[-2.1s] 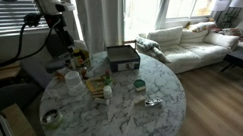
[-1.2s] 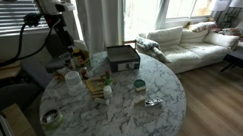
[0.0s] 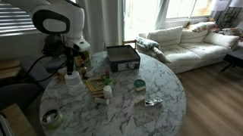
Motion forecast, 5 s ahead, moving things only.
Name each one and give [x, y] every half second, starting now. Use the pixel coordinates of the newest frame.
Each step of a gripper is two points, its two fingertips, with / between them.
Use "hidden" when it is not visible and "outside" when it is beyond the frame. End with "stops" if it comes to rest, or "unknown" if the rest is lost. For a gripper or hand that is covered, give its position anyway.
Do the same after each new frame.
gripper: [70, 75]/[70, 65] [68, 79]/[72, 68] [66, 80]/[72, 70] [67, 81]/[74, 72] [68, 79]/[76, 70] [69, 78]/[79, 70] [66, 78]/[76, 71] [66, 79]/[76, 71] [67, 78]/[78, 71] [68, 80]/[79, 73] [69, 81]/[79, 74]

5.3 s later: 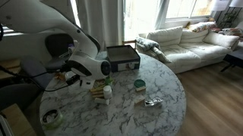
large translucent plastic container: [75, 83] [73, 81] [72, 81] [72, 81] [72, 80] [71, 79] [68, 78] stops
gripper: [68, 81]/[79, 74] [65, 80]/[77, 74] [66, 79]/[75, 74] [70, 78]/[76, 75] [68, 78]/[79, 71] [64, 75]/[75, 68] [61, 77]/[70, 70] [64, 78]/[73, 70] [64, 77]/[73, 71] [62, 74]/[70, 67] [62, 74]/[68, 66]

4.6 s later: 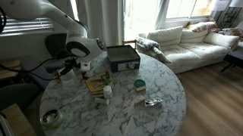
large translucent plastic container: [68, 78] [68, 78] [68, 78] [68, 78] [69, 78] [73, 81] [74, 84] [72, 85] [70, 85] [73, 83] [74, 84]
gripper: [61, 74]/[69, 67] [62, 74]/[68, 66] [64, 76]/[69, 68] [64, 76]/[69, 68] [65, 76]/[70, 68] [69, 78]/[74, 70] [69, 78]/[76, 71] [64, 81]/[71, 74] [61, 80]/[67, 74] [62, 81]/[69, 74] [62, 81]/[70, 73]

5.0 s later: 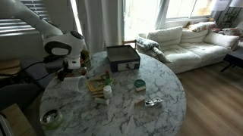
large translucent plastic container: [74, 84] [74, 84] [74, 84] [74, 84] [74, 84] [74, 84] [73, 82] [72, 79] [70, 77] [77, 74] [78, 78]
gripper: [62, 81]/[70, 73] [62, 78]/[71, 71] [63, 80]/[76, 73] [65, 85]/[78, 79] [69, 87]/[82, 82] [72, 86]/[78, 85] [73, 82]/[74, 81] [68, 79]/[68, 78] [68, 76]/[69, 76] [74, 75]/[75, 74] [73, 79]/[74, 78]

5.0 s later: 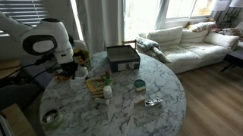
large translucent plastic container: [78, 78] [75, 78] [72, 78] stops
gripper: [73, 79]/[74, 78] [68, 79]/[75, 73] [52, 79]/[68, 72] [47, 81]/[64, 74] [45, 83]/[61, 76] [39, 91]/[55, 83] [42, 94]/[57, 86] [45, 97]/[58, 88] [46, 99]/[59, 90] [49, 100]/[58, 94] [49, 99]/[61, 91]

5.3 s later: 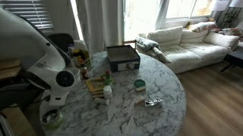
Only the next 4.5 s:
small clear plastic cup: hidden hidden hidden hidden [60, 75] [62, 71] [63, 69] [65, 69] [68, 68] [71, 64]
gripper: [52, 97]/[59, 93] [54, 97]/[57, 95] [55, 97]/[58, 95] [57, 95]/[60, 93] [62, 78]/[64, 76] [64, 70]/[66, 68] [68, 68]/[69, 65] [68, 68]/[69, 65] [72, 67]/[72, 64] [76, 61]/[74, 59]

